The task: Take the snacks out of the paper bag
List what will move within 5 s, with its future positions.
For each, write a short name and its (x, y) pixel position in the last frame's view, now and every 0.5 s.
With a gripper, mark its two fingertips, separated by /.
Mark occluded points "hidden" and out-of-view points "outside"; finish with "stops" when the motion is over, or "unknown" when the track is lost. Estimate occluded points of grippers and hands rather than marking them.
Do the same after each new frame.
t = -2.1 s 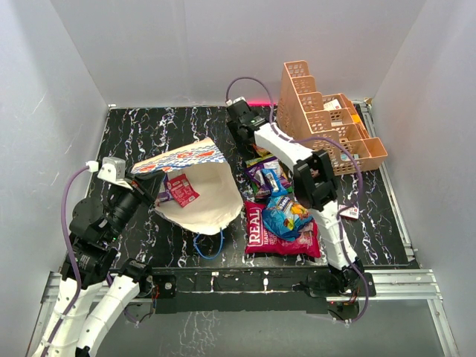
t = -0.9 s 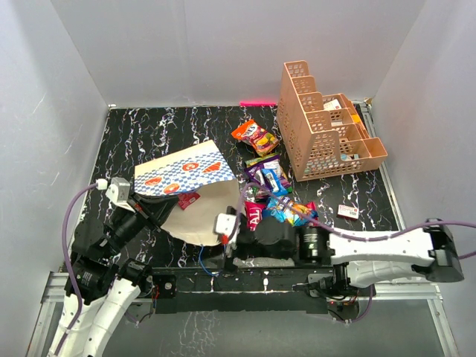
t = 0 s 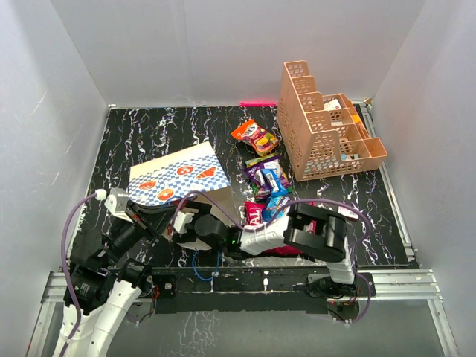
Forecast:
small red snack packet: hidden hidden (190, 205) (193, 204) (196, 204) (197, 205) hidden hidden (193, 203) (188, 214) (197, 218)
robot's left gripper: (177, 207)/(177, 207) (176, 205)/(176, 205) (174, 200)/(174, 200) (177, 202)/(177, 202) (175, 204)/(175, 204) (174, 205)/(174, 205) (174, 206)/(174, 206) (175, 208)/(175, 208) (169, 206)/(169, 206) (166, 204)/(166, 204) (166, 203)/(166, 203)
robot's right gripper: (180, 222)/(189, 202) (172, 214)/(185, 195) (189, 220)/(194, 199) (174, 221)/(180, 200) (190, 223)/(195, 198) (202, 216)/(203, 193) (205, 212)/(204, 194) (202, 202)/(202, 198) (201, 201)/(201, 201) (201, 215)/(201, 215) (215, 220)/(215, 220)

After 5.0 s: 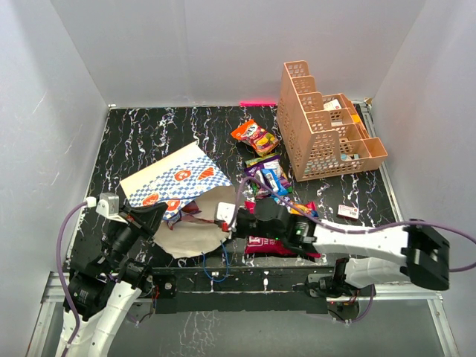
small red snack packet: (198, 218) (219, 188) (242, 141) (250, 137) (252, 139) (254, 141) hidden (259, 143) stops
robot's right gripper: (214, 220)/(214, 220) (241, 195)/(242, 194) (256, 150)/(257, 150) (257, 141)/(257, 141) (257, 141)/(257, 141) (265, 139)/(266, 138) (252, 151)/(256, 149) (254, 154)/(275, 142) (256, 181)/(277, 171) (214, 250)/(229, 222) (200, 237)/(209, 210)

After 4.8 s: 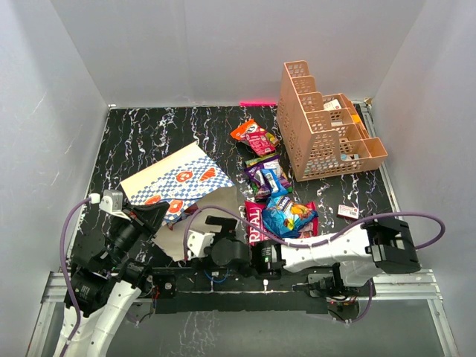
blue checkered paper bag: (182, 199) (182, 199) (179, 195) (179, 197) (178, 197) (178, 199) (173, 194) (170, 189) (176, 180) (181, 170) (172, 172)
purple snack packet: (180, 208) (180, 208) (177, 208) hidden hidden (177, 219) (204, 222) (230, 179) (251, 167) (271, 156) (260, 166)
robot's left gripper: (168, 203)/(168, 203) (167, 203)/(167, 203) (166, 203)/(166, 203) (165, 203)/(165, 203) (165, 203)/(165, 203) (164, 203)/(164, 203) (161, 201)/(161, 201) (149, 183)/(149, 183) (161, 116)/(161, 116) (148, 131)/(148, 131) (123, 151)/(136, 146)
robot's right gripper: (203, 245)/(212, 218) (198, 235)/(202, 209) (190, 226)/(189, 203) (187, 219)/(184, 206) (184, 206)/(184, 205) (196, 217)/(196, 217) (218, 211)/(218, 210) (252, 165)/(252, 165) (289, 122)/(290, 122) (290, 141)/(290, 141) (269, 169)/(270, 168)

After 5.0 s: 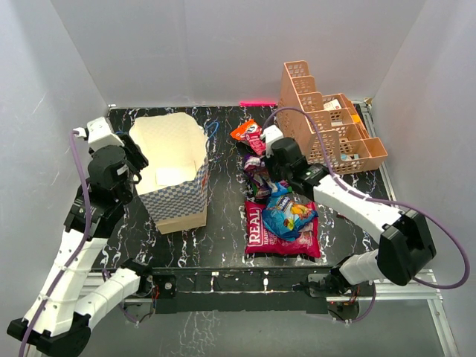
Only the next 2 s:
robot's left gripper: (123, 151)/(135, 146) (109, 142)/(140, 132) (101, 131)/(136, 129) (95, 123)/(131, 121) (94, 103)/(131, 97)
robot's right gripper: (269, 168)/(270, 168) (267, 185)/(269, 184) (259, 184)/(278, 177) (273, 134)/(302, 127) (346, 90)/(385, 88)

